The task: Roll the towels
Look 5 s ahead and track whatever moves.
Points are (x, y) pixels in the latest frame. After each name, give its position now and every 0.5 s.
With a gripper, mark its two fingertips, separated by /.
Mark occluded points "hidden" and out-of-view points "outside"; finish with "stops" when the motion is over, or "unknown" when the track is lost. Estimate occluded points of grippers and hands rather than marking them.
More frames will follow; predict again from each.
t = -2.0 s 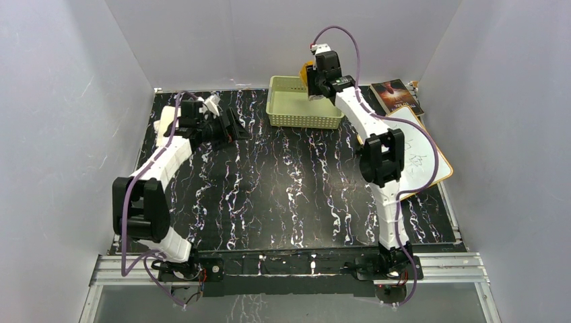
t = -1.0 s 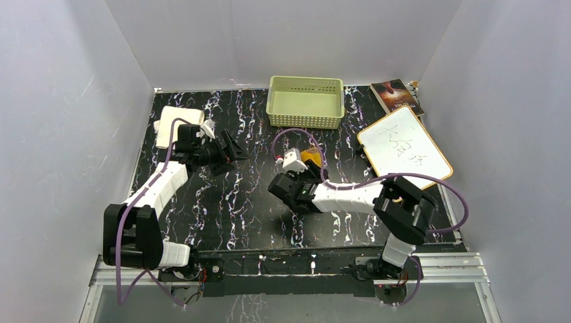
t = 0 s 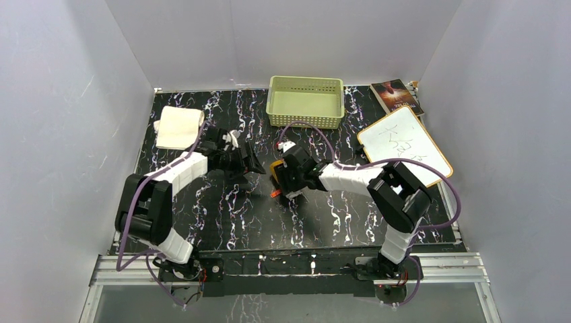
orange and brown rolled towel: (283, 178) (276, 179) (272, 180) (277, 170) (289, 138) (298, 105) (297, 103) (298, 115) (309, 134) (317, 144) (323, 146)
green plastic basket: (305, 102) (305, 102) (305, 102) (305, 102) (305, 102) (305, 102) (304, 107) (301, 121) (297, 137) (296, 142) (299, 142)
robot's left gripper: (247, 181)/(264, 172) (260, 181)/(276, 170) (271, 177)/(281, 168) (274, 174)/(278, 171) (298, 114)/(302, 113) (304, 92)/(307, 90) (301, 95)/(303, 93) (300, 99)/(302, 97) (313, 135)/(316, 132) (323, 125)/(325, 122) (326, 143)/(330, 140)
robot's right gripper: (281, 190)/(292, 185) (269, 191)/(279, 187) (268, 191)/(277, 187) (266, 193)/(282, 184) (309, 143)/(333, 139) (334, 115)/(356, 122) (331, 107)/(341, 110) (332, 130)/(335, 131) (324, 136)/(338, 137) (322, 127)/(347, 130) (324, 126)/(349, 129)

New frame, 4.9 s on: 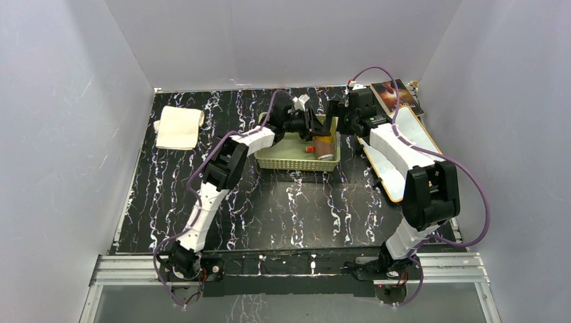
orange and brown rolled towel: (323, 145) (322, 147) (318, 147) (311, 147) (310, 147) (316, 143) (316, 142) (317, 142) (321, 142) (324, 143) (325, 144)
robot's left gripper: (328, 137)/(331, 134) (325, 145)/(332, 140) (309, 141)/(325, 138) (291, 139)/(311, 138) (297, 140)/(312, 138) (309, 130)/(326, 128) (280, 119)/(294, 118) (303, 143)/(303, 143) (311, 140)/(312, 140) (319, 139)/(320, 139) (309, 133)/(310, 132)
robot's right gripper: (324, 126)/(349, 129) (324, 127)/(349, 129) (324, 128)/(349, 130) (325, 128)/(351, 130) (326, 128)/(352, 130) (328, 128)/(353, 129) (328, 128)/(353, 129) (328, 128)/(353, 129) (330, 130)/(355, 131) (331, 132)/(351, 135) (336, 140)/(346, 141)

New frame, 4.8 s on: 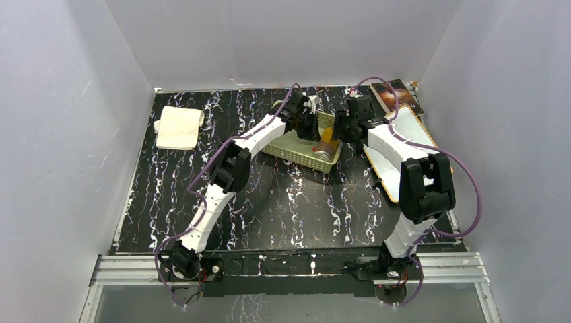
orange and brown rolled towel: (326, 145) (325, 144) (325, 137) (339, 116) (344, 111) stops
green plastic basket: (301, 137) (301, 137) (302, 131) (319, 111) (325, 106) stops
robot's left gripper: (319, 140)/(320, 140) (281, 100)/(283, 99) (208, 108)/(214, 106) (187, 116)/(199, 112) (187, 142)/(199, 138) (198, 146)/(200, 145) (196, 142)/(199, 141) (203, 142)/(213, 140) (197, 145)/(205, 145) (197, 145)/(207, 145) (202, 145)/(204, 145)
robot's right gripper: (334, 138)/(347, 140) (337, 146)/(345, 147) (340, 139)/(343, 140) (355, 115)/(358, 116) (350, 102)/(369, 105) (355, 82)/(375, 86) (349, 89)/(368, 93) (345, 88)/(364, 92) stops

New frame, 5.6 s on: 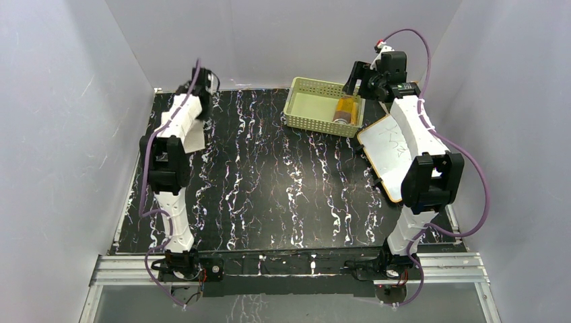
white towel: (182, 131) (231, 159) (280, 187) (280, 187) (280, 187) (280, 187) (271, 168) (263, 158) (217, 188) (228, 190) (261, 180)
robot's left gripper: (201, 119)/(201, 119) (198, 34)/(199, 34) (229, 92)/(230, 92) (259, 180)/(269, 180) (259, 158)/(278, 158) (265, 150)/(277, 151) (205, 172)/(220, 166) (179, 154)/(205, 142) (172, 161)/(198, 149) (175, 148)/(201, 139) (233, 168)/(253, 170)
robot's right gripper: (344, 89)/(364, 93) (340, 78)/(360, 81) (319, 109)/(340, 109) (305, 181)/(322, 177) (302, 186)/(318, 182) (308, 186)/(312, 184) (306, 159)/(308, 158) (246, 138)/(247, 136) (194, 130)/(196, 127) (214, 88)/(217, 85) (341, 142)/(344, 142)

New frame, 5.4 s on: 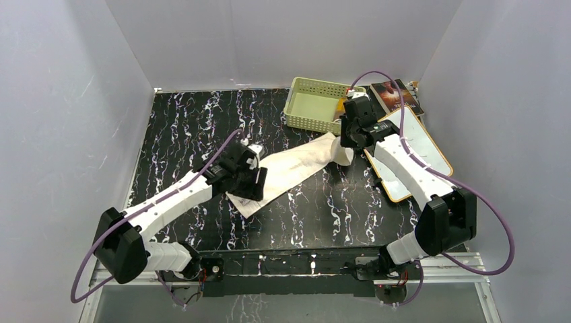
white towel: (290, 170) (290, 170) (290, 170) (286, 157) (276, 122) (266, 144) (255, 183) (251, 189) (252, 176) stops
robot's left gripper: (246, 192)/(261, 196) (240, 212)/(251, 213) (244, 213)/(253, 214) (242, 196)/(243, 196) (174, 113)/(175, 113) (159, 141)/(161, 140) (183, 158)/(184, 158) (196, 145)/(197, 145) (177, 140)/(194, 132) (192, 162)/(204, 154) (186, 145)/(200, 137)
robot's right gripper: (344, 141)/(346, 141) (339, 141)/(341, 141) (339, 142)/(341, 142) (345, 137)/(347, 137) (356, 85)/(359, 85) (357, 125)/(359, 124) (326, 159)/(327, 158) (318, 146)/(320, 146) (318, 133)/(329, 133) (316, 186)/(317, 186) (334, 195)/(335, 195)

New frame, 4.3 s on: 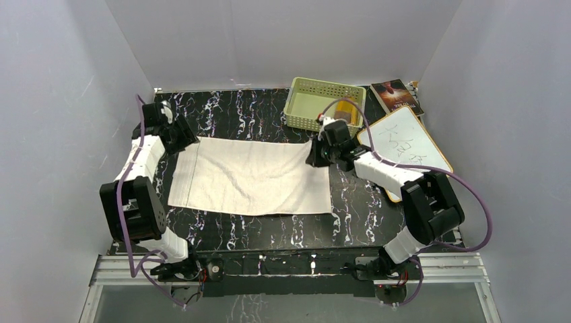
white towel: (252, 176) (252, 176) (252, 176) (255, 176) (259, 176) stops
robot's left gripper: (184, 147)/(197, 140) (190, 158)/(203, 149) (177, 135)/(192, 127) (177, 141)/(191, 132) (176, 141)/(192, 137) (178, 141)/(194, 139) (188, 139)/(200, 136) (195, 145)/(198, 145) (191, 141)/(192, 140) stops
robot's right gripper: (307, 160)/(308, 160) (324, 193)/(326, 194) (341, 191)/(342, 191) (315, 190)/(316, 190) (320, 199)/(321, 199) (334, 199)/(335, 199) (343, 196)/(345, 196) (340, 159)/(342, 160) (337, 139)/(351, 142) (326, 139)/(336, 140) (331, 139)/(340, 140)

